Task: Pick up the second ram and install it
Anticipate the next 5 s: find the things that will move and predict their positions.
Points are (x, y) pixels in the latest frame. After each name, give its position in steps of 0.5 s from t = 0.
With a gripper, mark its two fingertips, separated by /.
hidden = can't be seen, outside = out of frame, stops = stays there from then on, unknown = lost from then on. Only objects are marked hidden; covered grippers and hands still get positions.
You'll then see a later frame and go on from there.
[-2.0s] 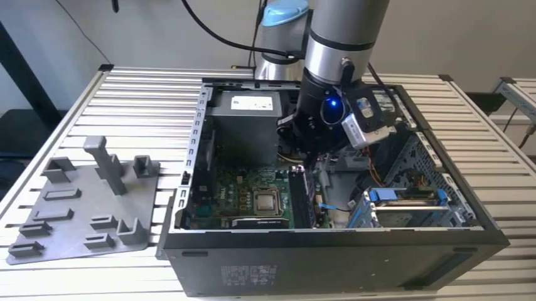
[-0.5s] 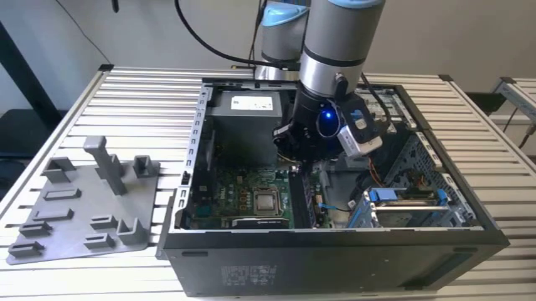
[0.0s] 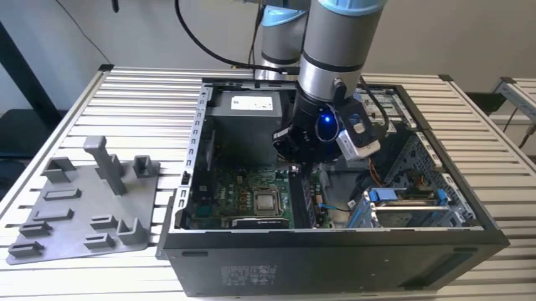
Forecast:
dark RAM stick: (305, 181) (304, 182) (304, 184) (303, 185) (302, 188) (301, 191) (301, 193) stops
gripper: (306, 174)/(303, 174) (305, 177)/(303, 177) (305, 177)/(303, 177) (305, 178)/(302, 178) (303, 181)/(300, 181) (301, 184)/(299, 184) (301, 186)/(298, 186) (300, 189)/(298, 189) stops

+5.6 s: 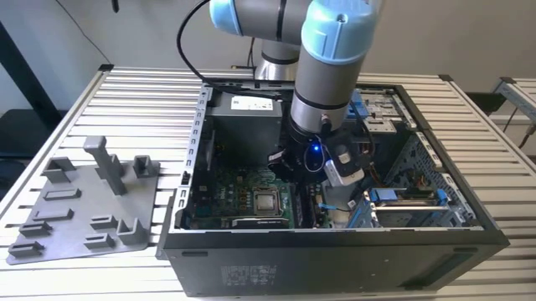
gripper: (300, 192)/(297, 192) (300, 192)/(297, 192) (300, 192)/(298, 192) (300, 192)/(298, 192) (300, 192)/(298, 192) (301, 192)/(298, 192) (300, 193)/(298, 193) (300, 193)/(298, 193) (304, 192)/(295, 193) (306, 186)/(296, 187) (306, 183)/(297, 184)

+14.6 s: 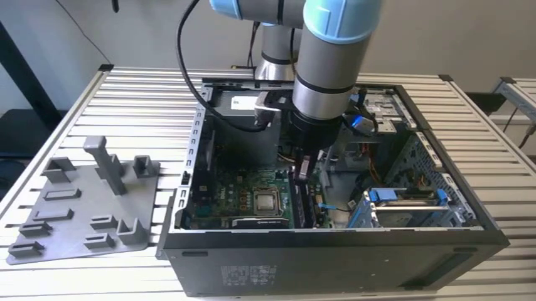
gripper: (301, 183)/(301, 183) (301, 183)/(301, 183) (301, 183)/(301, 183) (300, 183)/(300, 183) (301, 184)/(301, 184) (301, 187)/(301, 187) (301, 189)/(301, 190) (301, 192)/(301, 192) (301, 192)/(301, 192) (301, 195)/(301, 195) (300, 197)/(300, 198)

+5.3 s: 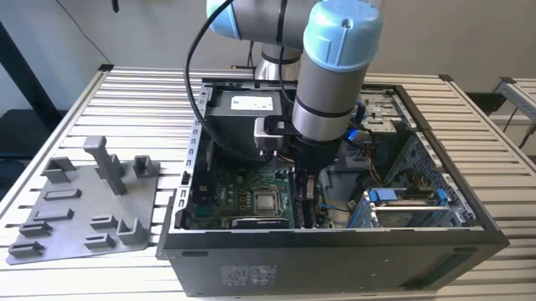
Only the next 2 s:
gripper: (300, 199)/(300, 199) (300, 195)/(301, 195) (302, 188)/(302, 188) (304, 180)/(304, 181) (304, 179)/(304, 180)

